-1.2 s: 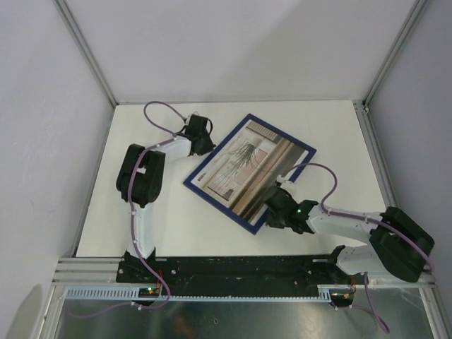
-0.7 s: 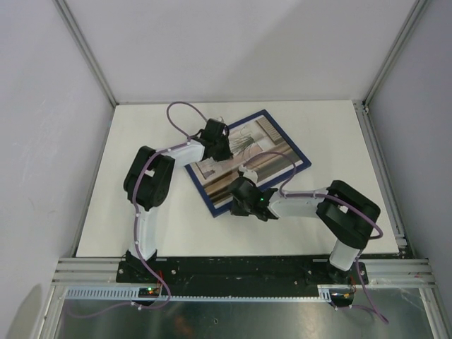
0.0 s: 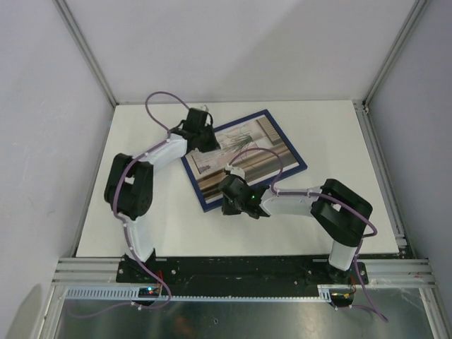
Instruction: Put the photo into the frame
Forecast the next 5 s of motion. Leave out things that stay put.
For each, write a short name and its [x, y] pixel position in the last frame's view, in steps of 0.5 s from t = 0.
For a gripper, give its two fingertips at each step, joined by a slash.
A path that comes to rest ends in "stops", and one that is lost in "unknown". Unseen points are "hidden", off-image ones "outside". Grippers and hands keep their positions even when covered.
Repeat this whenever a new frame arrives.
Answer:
blue picture frame with plant photo: [238, 158] [238, 158] [238, 158] [238, 158] [238, 158] [238, 160] [238, 163] [239, 176] stops
robot's left gripper: [219, 148]/[219, 148] [186, 153]/[186, 152] [175, 185]/[175, 185] [182, 189]/[182, 189] [182, 181]/[182, 181] [183, 171]/[183, 171] [183, 157]/[183, 157] [196, 143]/[196, 143] [217, 141]/[223, 138] [192, 159]/[192, 159] [188, 191]/[188, 191]
robot's right gripper: [223, 209]/[223, 209] [238, 189]/[238, 189] [303, 155]/[303, 155] [314, 163]/[314, 163] [308, 157]/[308, 157] [301, 164]/[301, 164] [294, 190]/[294, 190] [268, 226]/[268, 226] [256, 225]/[256, 225] [299, 166]/[299, 166] [299, 162]/[299, 162]

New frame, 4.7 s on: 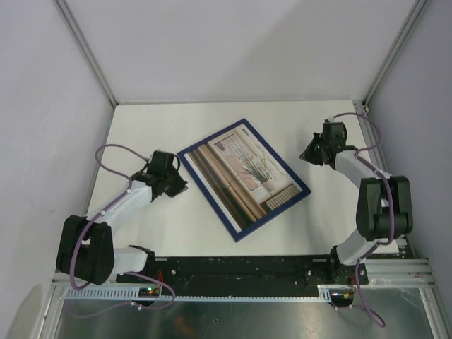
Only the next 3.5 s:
robot's left gripper: [186, 187]/[186, 187] [191, 193]/[191, 193] [195, 184]/[195, 184] [197, 174]/[197, 174] [199, 167]/[199, 167] [199, 167]/[199, 167] [194, 157]/[196, 156] [170, 159]/[192, 154]
robot's right gripper: [301, 157]/[301, 157] [300, 167]/[300, 167] [299, 173]/[299, 173] [298, 183]/[298, 183] [291, 195]/[291, 195] [290, 198]/[290, 198] [295, 179]/[295, 179] [287, 161]/[302, 166]

